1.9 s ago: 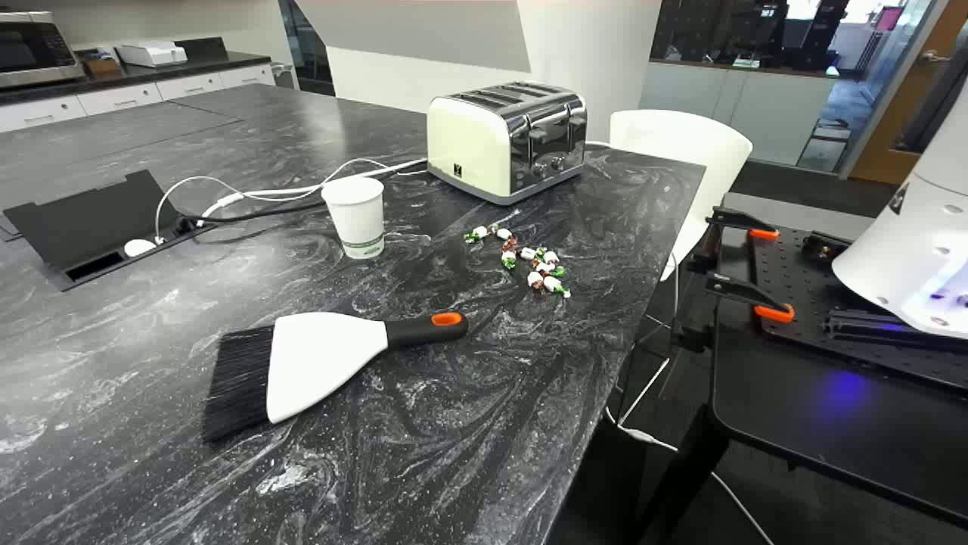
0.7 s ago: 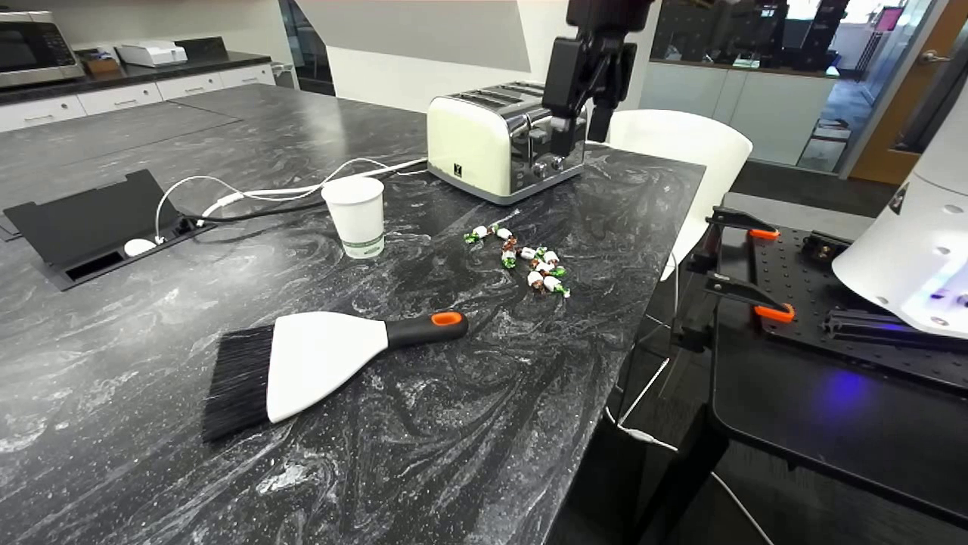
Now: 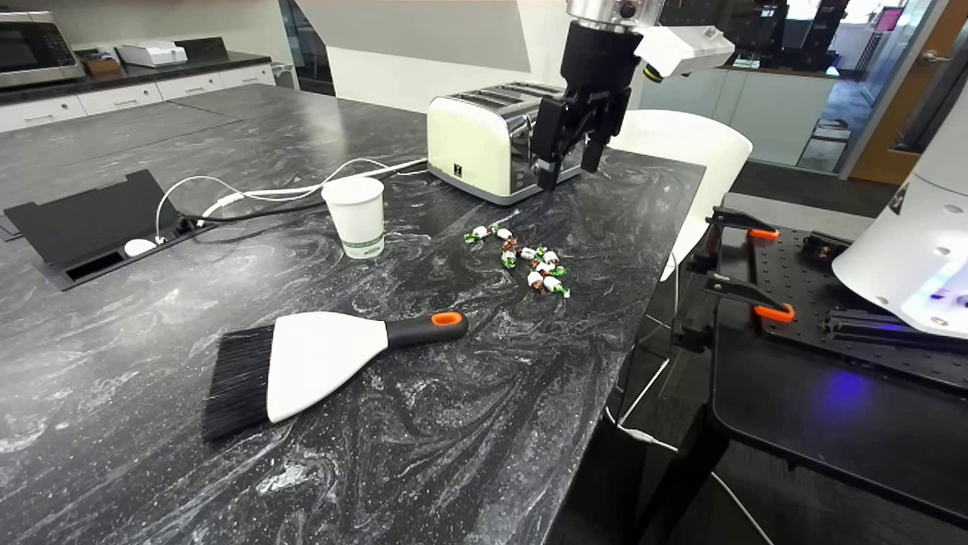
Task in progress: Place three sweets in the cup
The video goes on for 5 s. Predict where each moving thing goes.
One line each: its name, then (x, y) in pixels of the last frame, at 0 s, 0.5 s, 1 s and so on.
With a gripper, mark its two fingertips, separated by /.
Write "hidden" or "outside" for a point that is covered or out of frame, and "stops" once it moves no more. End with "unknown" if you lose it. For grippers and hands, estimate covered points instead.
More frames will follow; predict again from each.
green-wrapped sweet: (508, 260) (508, 260) (508, 260) (508, 260) (505, 259) (498, 256) (450, 194) (384, 147) (352, 147) (355, 168) hidden
gripper: (584, 170)/(546, 187) (561, 196)/(517, 210) (537, 222)/(492, 234) (527, 234)/(482, 246) (512, 250)/(491, 256) (495, 245)/(495, 245) (455, 189)/(454, 189) (375, 108)/(374, 108) (354, 135)/(353, 135) (358, 155)/(352, 156) (369, 139)/(330, 142)

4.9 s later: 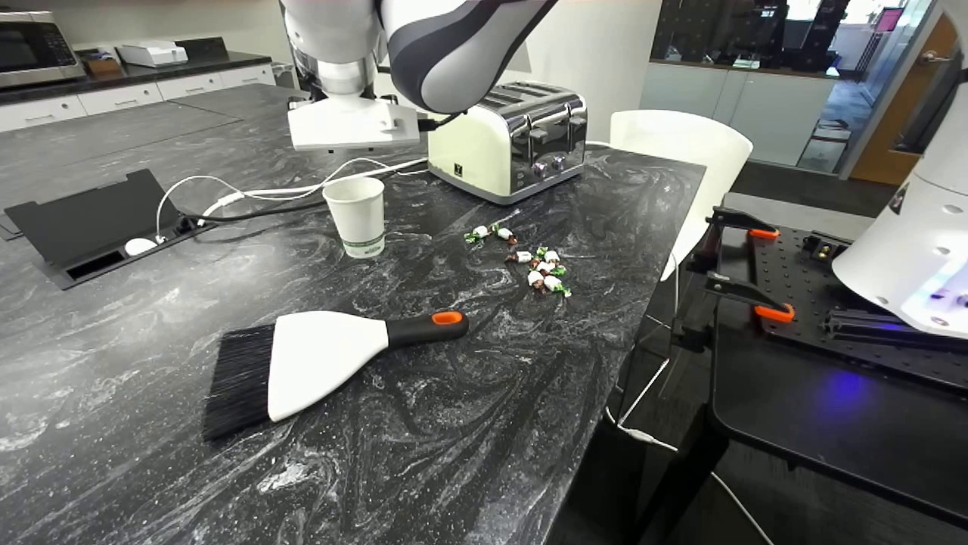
brown-wrapped sweet: (505, 235) (505, 235) (505, 235) (505, 235) (505, 235) (505, 235) (505, 235) (496, 223) (457, 157) (394, 139) (374, 156)
gripper: (367, 144)/(332, 146) (424, 109)/(368, 120) (507, 153)/(463, 171) (536, 211)/(496, 225) (531, 214)/(491, 226) (521, 219)/(481, 229) (509, 228)/(493, 233) (499, 218)/(488, 221) (458, 149)/(446, 150) (386, 113)/(370, 113) (374, 147)/(360, 150)

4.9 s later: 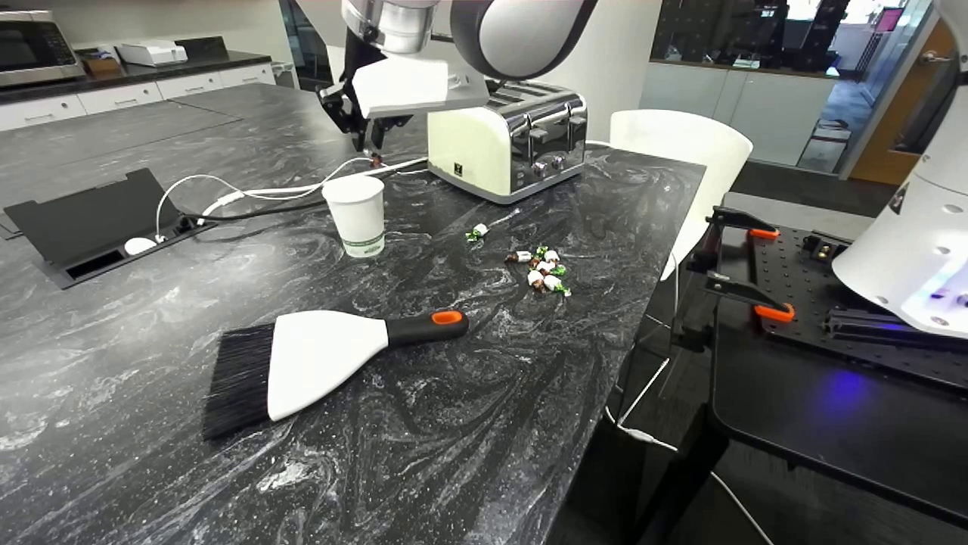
green-wrapped sweet: (478, 233) (478, 233) (478, 233) (478, 233) (478, 233) (478, 233) (478, 233) (478, 233) (476, 235) (433, 198) (389, 161)
gripper: (373, 141)/(358, 143) (370, 170)/(357, 173) (368, 167)/(333, 175) (397, 131)/(342, 139) (484, 154)/(433, 163) (511, 193)/(462, 198) (513, 216)/(465, 219) (497, 226)/(468, 227) (480, 226)/(474, 226) (459, 190)/(452, 189) (400, 113)/(392, 111)

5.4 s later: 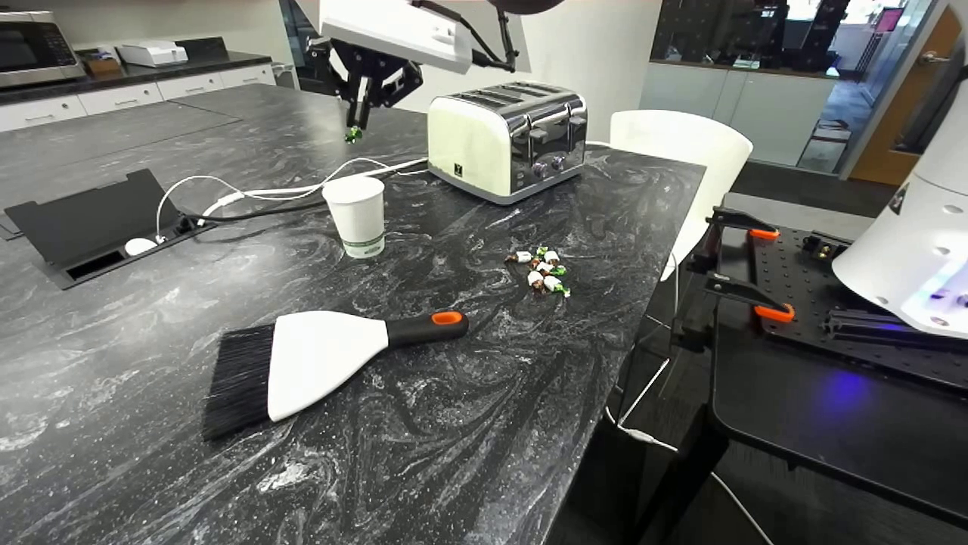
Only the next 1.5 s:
green-wrapped sweet: (354, 132) (355, 176) hidden hidden
gripper: (359, 124)/(350, 122) (361, 169)/(354, 169) (360, 170)/(319, 166) (423, 127)/(359, 125)

